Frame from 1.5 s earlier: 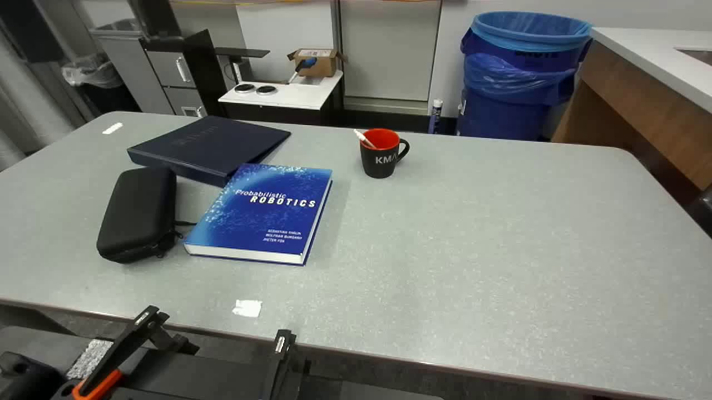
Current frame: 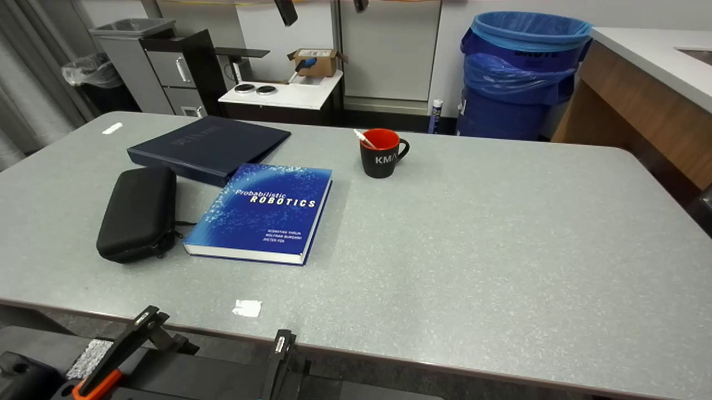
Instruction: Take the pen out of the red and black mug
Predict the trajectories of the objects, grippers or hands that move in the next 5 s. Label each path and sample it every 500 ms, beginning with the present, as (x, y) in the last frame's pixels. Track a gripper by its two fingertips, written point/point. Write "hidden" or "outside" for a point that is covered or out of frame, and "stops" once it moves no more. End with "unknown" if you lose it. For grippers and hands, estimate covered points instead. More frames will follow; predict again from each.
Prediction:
white and gray pen: (373, 147) (373, 147) (373, 147) (373, 147) (373, 147) (373, 147) (373, 147) (375, 148) (373, 140) (363, 122) (318, 112)
gripper: (364, 6)/(297, 20) (358, 20)/(298, 30) (362, 80)/(321, 84) (364, 110)/(332, 113) (366, 114)/(335, 117) (371, 132)/(345, 134) (370, 137)/(350, 138) (368, 139)/(360, 139) (366, 136)/(363, 136) (353, 110)/(349, 110) (305, 101)/(301, 102)

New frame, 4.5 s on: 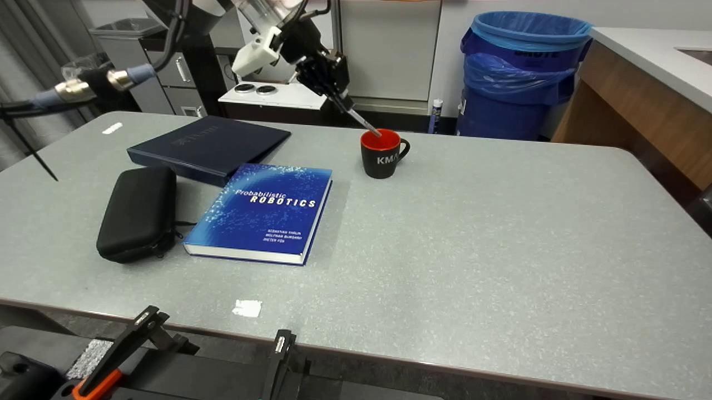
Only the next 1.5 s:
white and gray pen: (362, 120) (319, 114) (336, 146) (338, 151)
gripper: (350, 108)/(347, 109) (303, 103)/(299, 103) (323, 136)/(320, 137) (329, 155)/(325, 155)

